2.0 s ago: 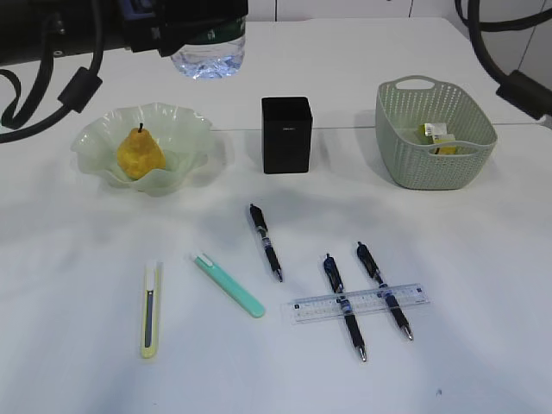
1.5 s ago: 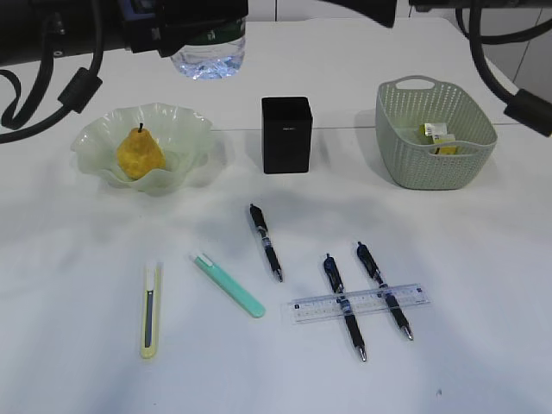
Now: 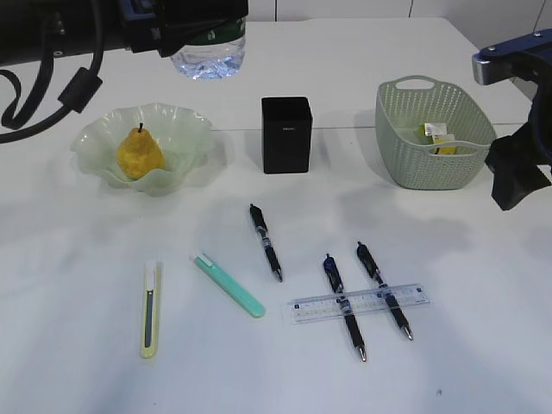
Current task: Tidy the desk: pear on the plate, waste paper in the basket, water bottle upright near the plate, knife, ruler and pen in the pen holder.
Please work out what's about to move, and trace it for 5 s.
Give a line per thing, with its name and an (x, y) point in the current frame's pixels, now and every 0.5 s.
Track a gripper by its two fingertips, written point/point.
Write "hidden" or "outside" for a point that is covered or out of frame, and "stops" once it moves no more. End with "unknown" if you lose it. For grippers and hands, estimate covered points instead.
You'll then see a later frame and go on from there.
clear water bottle with green label: (206, 12) (177, 9) (76, 3) (69, 30) (98, 62) (134, 88) (144, 100) (155, 120) (164, 138) (172, 156) (175, 163)
robot's left gripper: outside outside outside (73, 23)/(87, 30) (115, 70)/(128, 80) (150, 98)/(162, 108) (161, 113)/(174, 124) (183, 146)/(197, 157) (188, 169)/(203, 179) (185, 179)/(201, 188) (181, 173)/(198, 181)
robot's right gripper: (505, 201)/outside (527, 208)/outside (533, 208)/outside (533, 208)/outside (534, 208)/outside (540, 208)/outside (544, 207)/outside (545, 207)/outside stops

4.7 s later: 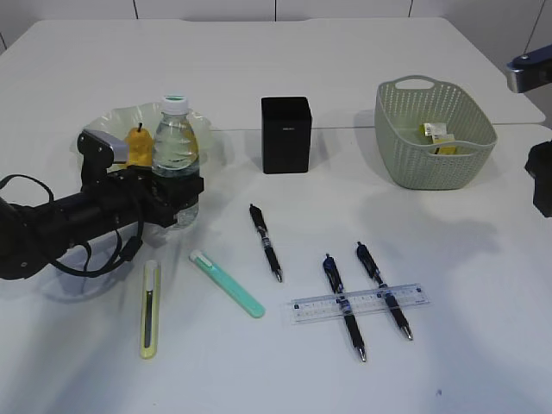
clear water bottle with green label: (176, 164) (174, 162) (174, 163) (175, 163) (172, 167) (166, 170) stops
robot's left gripper: (186, 176)/(202, 185) (182, 174)/(198, 181) (183, 174)/(201, 184) (183, 174)/(202, 184) (182, 173)/(204, 185) (181, 167)/(204, 180) (180, 148)/(204, 162) (171, 97)/(197, 114) (156, 68)/(185, 83) (77, 52)/(110, 60) outside/(23, 62)

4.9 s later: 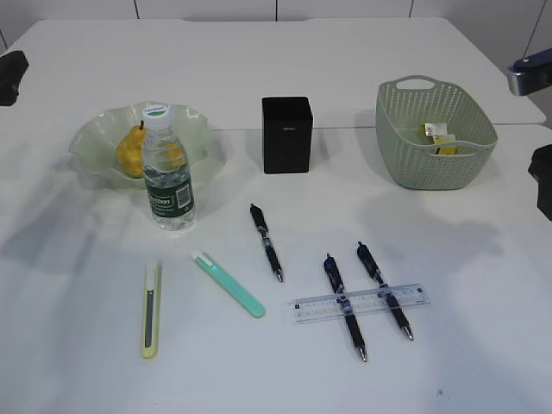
robot's left gripper: outside/(25, 59) outside/(26, 88) outside/(13, 103) outside/(1, 117) outside/(3, 135) outside outside outside outside outside outside
robot's right gripper: outside outside outside outside outside outside (546, 212)/outside (545, 213)/outside (534, 215)/outside (502, 221)/(550, 201) (423, 170)/(473, 150)

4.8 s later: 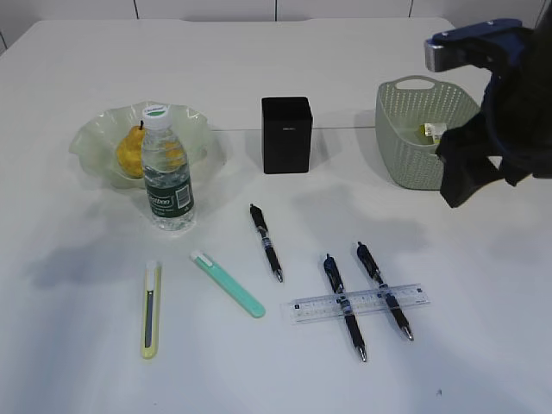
mint green utility knife: (228, 284) (228, 284) (228, 284) (228, 284) (228, 284) (228, 284) (228, 284) (228, 284) (225, 286) (224, 284) (221, 264)
robot's right gripper: (452, 197)/(502, 176) (311, 162)/(355, 140) (227, 218)/(267, 194) (211, 260)/(250, 234) (208, 280)/(243, 253) (203, 287)/(237, 261) (204, 295)/(238, 268) (205, 301)/(239, 275) (219, 295)/(231, 286) (221, 295)/(231, 287) (211, 265)/(221, 258)

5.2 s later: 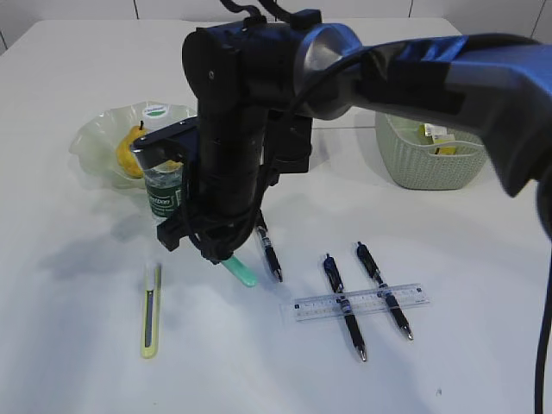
mint green utility knife: (219, 253) (335, 267) (398, 178) (341, 77) (313, 46) (297, 56) (285, 73) (283, 86) (277, 126) stops
robot's right gripper: (213, 256)/(223, 249) (334, 277)/(343, 268) (395, 187)/(404, 181) (338, 88)/(348, 82) (309, 51)/(319, 48) (293, 55)/(303, 53) (285, 85)/(294, 83) (282, 92)/(293, 88) (279, 93)/(294, 88) (295, 53)/(311, 47) (349, 17)/(369, 12)

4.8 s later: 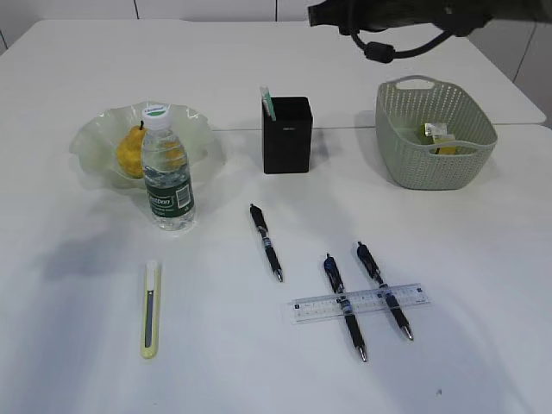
robot's left gripper: outside outside outside outside/(21, 232) (21, 221)/(74, 215) (93, 231)/(140, 219) (102, 245)/(147, 234) (109, 250)/(154, 242) (127, 246)/(169, 240) (149, 253)/(187, 248) (139, 246)/(177, 244)
robot's right gripper: (335, 14)/(354, 9) (340, 66)/(358, 61) (355, 110)/(374, 104) (394, 165)/(413, 158) (440, 197)/(461, 188) (451, 196)/(472, 187) (453, 199)/(474, 190) (457, 199)/(479, 189) stops

